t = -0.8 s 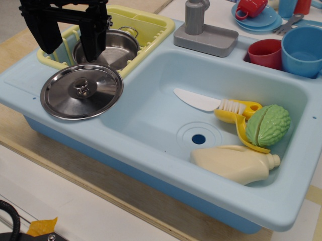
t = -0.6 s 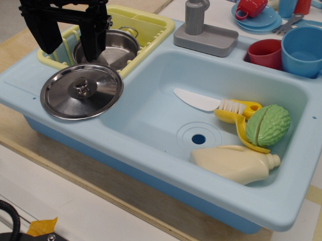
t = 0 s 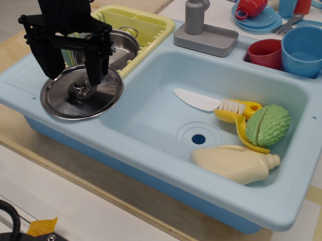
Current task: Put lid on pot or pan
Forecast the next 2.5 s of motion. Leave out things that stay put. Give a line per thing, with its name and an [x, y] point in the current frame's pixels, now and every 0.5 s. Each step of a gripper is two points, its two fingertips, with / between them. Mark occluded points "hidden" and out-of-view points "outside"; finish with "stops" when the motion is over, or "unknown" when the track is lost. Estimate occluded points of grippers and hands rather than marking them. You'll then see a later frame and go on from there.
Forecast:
round steel lid: [82, 91] [82, 90] [82, 85] [86, 71] [104, 48] [112, 41]
black robot gripper: [55, 76]/[97, 83] [61, 85]/[98, 91] [68, 82]/[92, 86] [78, 72]/[91, 73] [98, 50]/[108, 50] [106, 43]/[115, 42]

